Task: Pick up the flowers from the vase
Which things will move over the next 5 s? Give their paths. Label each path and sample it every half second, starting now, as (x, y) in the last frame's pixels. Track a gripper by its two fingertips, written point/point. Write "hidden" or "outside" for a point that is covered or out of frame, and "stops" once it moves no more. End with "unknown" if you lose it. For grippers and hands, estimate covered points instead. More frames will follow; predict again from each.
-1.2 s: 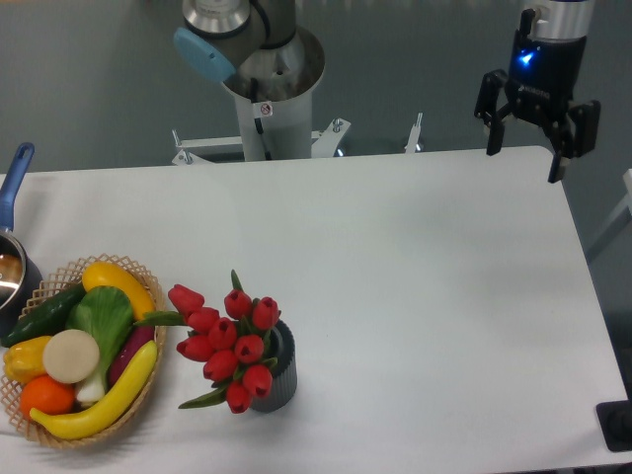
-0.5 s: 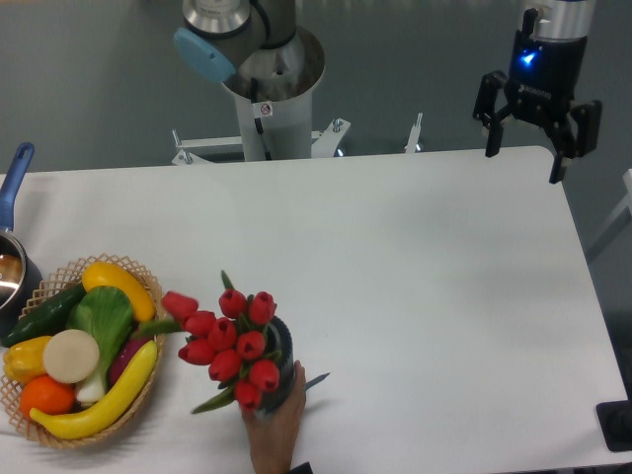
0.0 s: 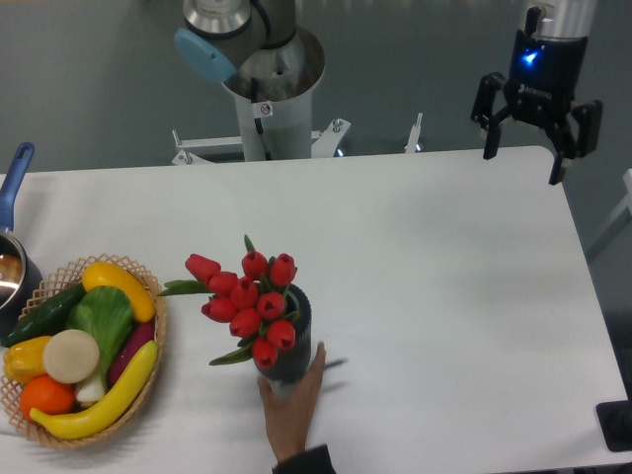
gripper: (552, 181)/(490, 158) (529, 197)/(466, 176) (492, 223)/(426, 202) (461, 257)/(398, 235) (420, 296)/(362, 266) (377, 307)/(325, 273) (340, 312)/(293, 274) (311, 322)/(268, 280) (292, 329)/(251, 285) (288, 332)/(253, 296) (284, 328)/(261, 305)

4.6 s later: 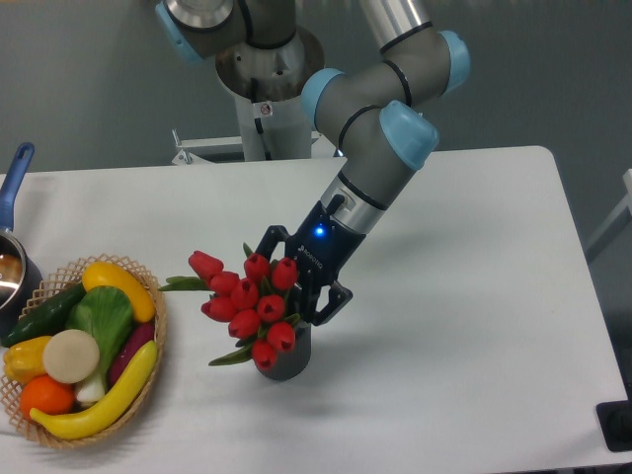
red tulip bouquet: (251, 308) (253, 313) (256, 312) (262, 300) (262, 280) (254, 256) (254, 232) (311, 227) (427, 239) (471, 244) (503, 248)
gripper: (285, 331)/(255, 300) (283, 328)/(262, 306) (281, 326)/(261, 305) (285, 317)/(264, 298) (286, 304)/(261, 285) (273, 282)/(248, 261) (275, 267)/(247, 246) (304, 254)/(274, 234) (431, 270)/(396, 255) (495, 284)/(459, 270) (503, 279)/(467, 266)

